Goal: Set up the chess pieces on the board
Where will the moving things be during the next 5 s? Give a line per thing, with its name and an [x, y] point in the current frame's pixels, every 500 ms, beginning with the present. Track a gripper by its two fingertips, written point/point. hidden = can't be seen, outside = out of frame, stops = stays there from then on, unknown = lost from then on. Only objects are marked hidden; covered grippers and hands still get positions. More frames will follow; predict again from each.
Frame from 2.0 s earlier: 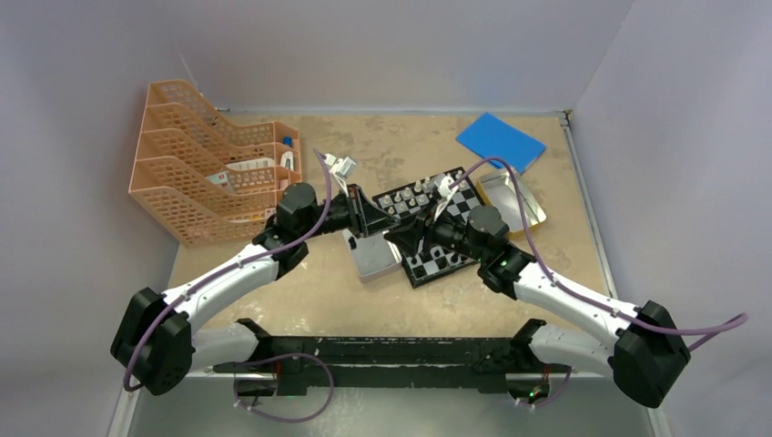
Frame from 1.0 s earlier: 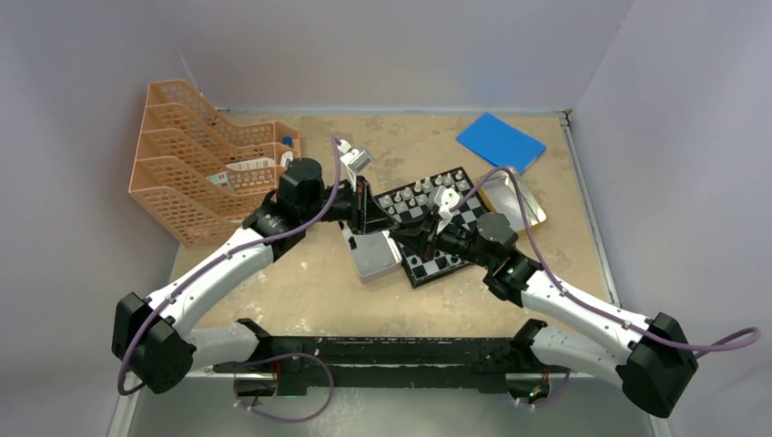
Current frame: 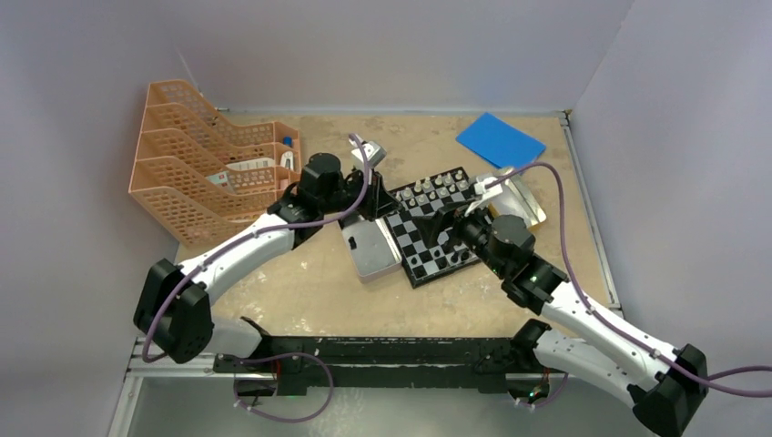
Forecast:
black chess piece: [402, 206] [420, 214] hidden hidden hidden hidden hidden hidden hidden hidden hidden
robot's left gripper: [399, 202]/[402, 204] [425, 212]/[427, 215] [475, 215]/[478, 218] [501, 228]/[503, 231] [505, 234]/[507, 237] [501, 239]/[503, 242] stops
robot's right gripper: [414, 217]/[444, 204] [440, 198]/[471, 195] [498, 176]/[524, 172] [517, 186]/[541, 180] [535, 188]/[559, 183] stops

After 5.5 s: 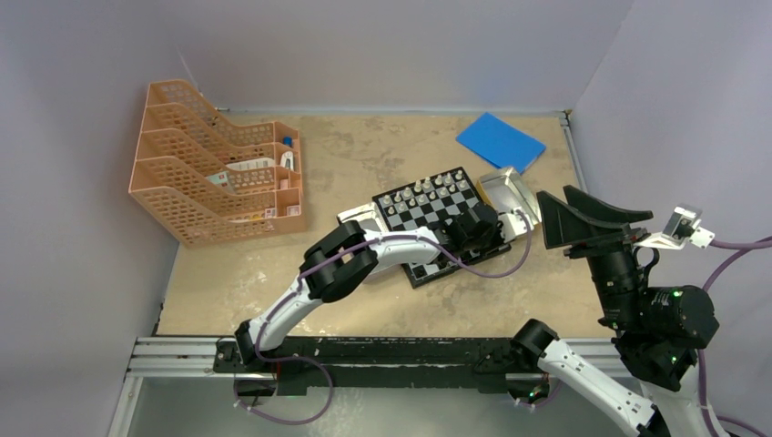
robot's left gripper: [500, 234]/[503, 241] [501, 237]/[504, 246] [507, 227]/[512, 236] [465, 222]/[472, 230] [388, 228]/[395, 232] [358, 245]/[367, 251] [353, 243]/[363, 251] [351, 236]/[361, 244] [349, 235]/[358, 243] [349, 238]/[356, 243] [355, 237]/[359, 241]
robot's right gripper: [540, 187]/[565, 182] [539, 189]/[563, 183] [535, 191]/[560, 184] [512, 195]/[538, 189] [477, 206]/[504, 197] stops

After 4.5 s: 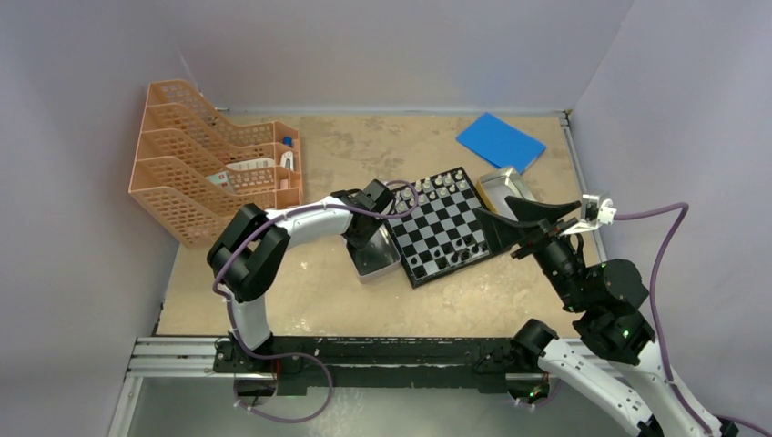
black chess piece: hidden hidden hidden hidden hidden [386, 249] [386, 250] [386, 250] [386, 251] [349, 317] [299, 330]
robot's left gripper: [349, 238]/[356, 243] [355, 237]/[359, 240] [369, 223]/[370, 224] [370, 225]/[371, 226] [379, 234]/[379, 237] [382, 247]/[383, 250] [383, 249]/[383, 251] [383, 250]/[383, 252] [384, 250]/[384, 253] [383, 249]/[383, 251] [354, 215]/[367, 224]
robot's right gripper: [475, 207]/[504, 195] [475, 206]/[504, 194] [458, 210]/[485, 199] [428, 212]/[455, 205] [416, 210]/[426, 204] [398, 231]/[404, 223] [388, 246]/[391, 238] [383, 244]/[384, 239] [383, 244]/[384, 241] [384, 246]/[385, 243] [393, 228]/[399, 224]

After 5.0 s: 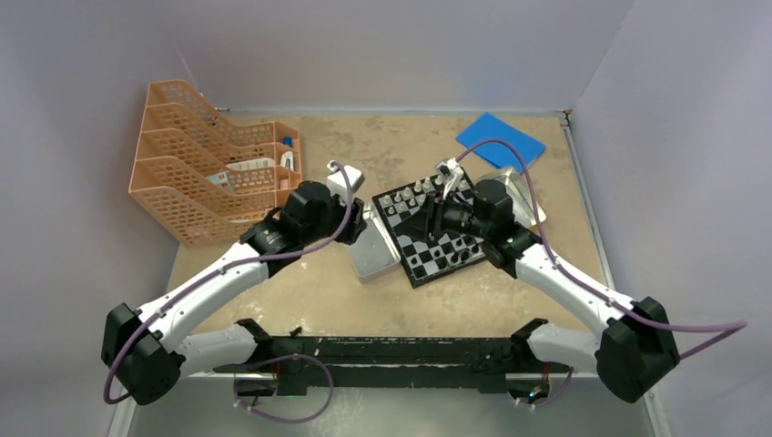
black chess piece: [296, 331] [296, 331] [296, 331] [296, 331] hidden hidden hidden hidden [339, 294] [353, 271] [355, 271]
robot's left gripper: [351, 216]/[364, 224] [305, 246]/[321, 234] [261, 212]/[281, 194] [244, 201]/[265, 188] [236, 204]/[258, 193] [232, 207]/[255, 196] [233, 208]/[256, 197] [253, 220]/[271, 212] [316, 257]/[330, 257] [340, 266]/[351, 268] [351, 269]/[358, 269]
robot's right gripper: [394, 227]/[401, 223] [383, 248]/[390, 240] [333, 305]/[336, 289] [302, 323]/[301, 311] [292, 333]/[290, 322] [293, 338]/[290, 327] [290, 337]/[287, 328] [309, 334]/[308, 329] [341, 291]/[342, 287] [356, 273]/[357, 270] [355, 274]/[356, 271]

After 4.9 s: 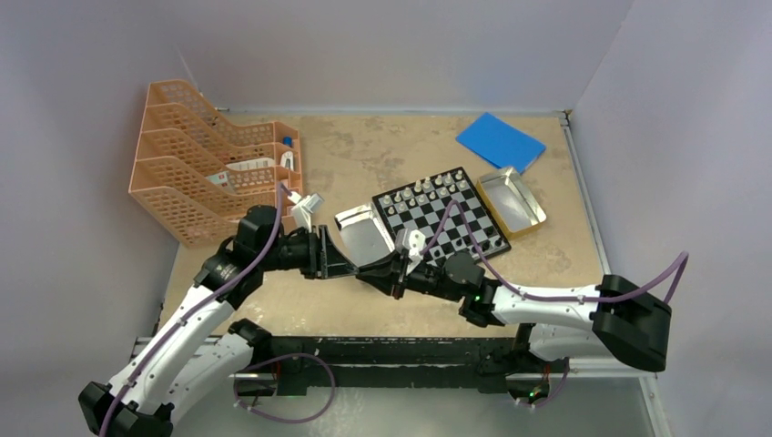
black chess piece: [355, 272] [355, 270] [358, 268] [366, 263] [369, 260] [368, 261] [367, 262] [368, 262] [367, 261] [371, 254] [388, 249]
robot's left gripper: [350, 269]/[358, 269] [354, 269]/[358, 269] [356, 269]/[359, 268] [360, 259]/[361, 260] [362, 255]/[362, 258] [361, 256]/[360, 261] [361, 255]/[360, 261] [362, 256]/[361, 261] [362, 255]/[361, 261] [362, 256]/[361, 262] [358, 249]/[364, 266]
robot's right gripper: [356, 274]/[357, 271] [355, 273]/[356, 270] [354, 280]/[359, 266] [374, 268]/[380, 252] [382, 252]/[382, 249] [376, 255]/[374, 255] [377, 259]/[372, 259] [378, 258]/[373, 259] [373, 258]/[371, 259] [369, 261]/[369, 261] [394, 228]/[394, 228]

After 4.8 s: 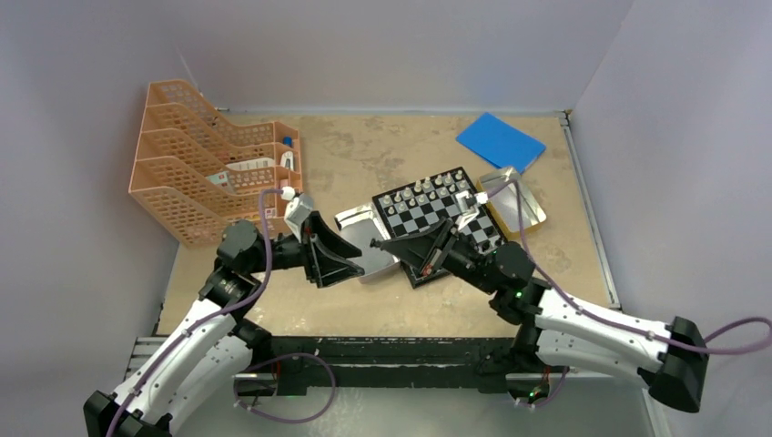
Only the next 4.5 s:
black chess piece: [376, 244] [412, 259] hidden hidden hidden hidden hidden [429, 266] stops
robot's left gripper: [362, 251]/[364, 268] [350, 243]/[362, 258] [338, 247]/[351, 265] [339, 249]/[352, 266] [338, 249]/[351, 267] [338, 250]/[351, 267] [338, 250]/[351, 268] [338, 248]/[351, 266] [336, 254]/[348, 254] [329, 247]/[335, 246]
robot's right gripper: [382, 242]/[382, 242] [412, 256]/[412, 256] [428, 262]/[428, 262] [433, 264]/[433, 264] [432, 264]/[432, 264] [431, 264]/[432, 264] [428, 261]/[434, 259] [410, 222]/[417, 220] [363, 211]/[370, 208] [344, 215]/[350, 212]

